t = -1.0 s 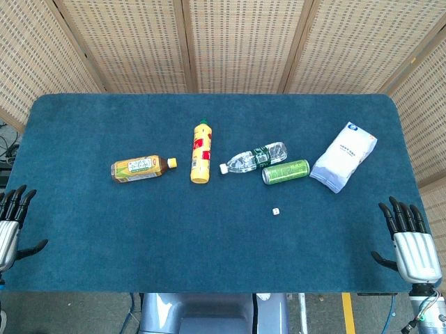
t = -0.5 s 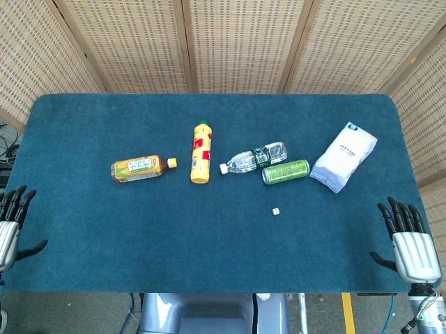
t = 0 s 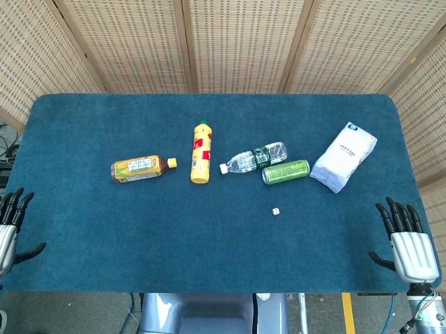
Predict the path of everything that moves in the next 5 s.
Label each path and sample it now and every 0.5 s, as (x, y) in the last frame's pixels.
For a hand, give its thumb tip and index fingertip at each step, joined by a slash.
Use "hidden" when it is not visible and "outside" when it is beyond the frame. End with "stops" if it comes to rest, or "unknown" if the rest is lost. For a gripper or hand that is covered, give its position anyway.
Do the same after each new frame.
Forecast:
right robot hand: (369, 253)/(377, 204) (369, 252)/(376, 204) (342, 240)/(340, 208) (306, 225)/(300, 202) (290, 219)/(283, 199) (281, 219)/(274, 201) (277, 217)/(271, 202) (276, 215)/(270, 202) (277, 215)/(271, 203) stops

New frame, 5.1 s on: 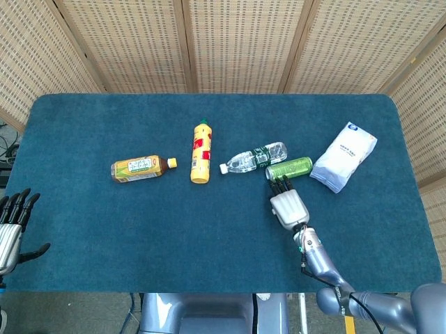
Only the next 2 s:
small white die: (275, 211) (278, 194) (287, 182) (275, 195) (268, 189)
right robot hand: (277, 214)/(272, 205) (280, 197)/(275, 188) (289, 185)/(284, 174) (293, 191)/(285, 171) (297, 194)/(291, 173)

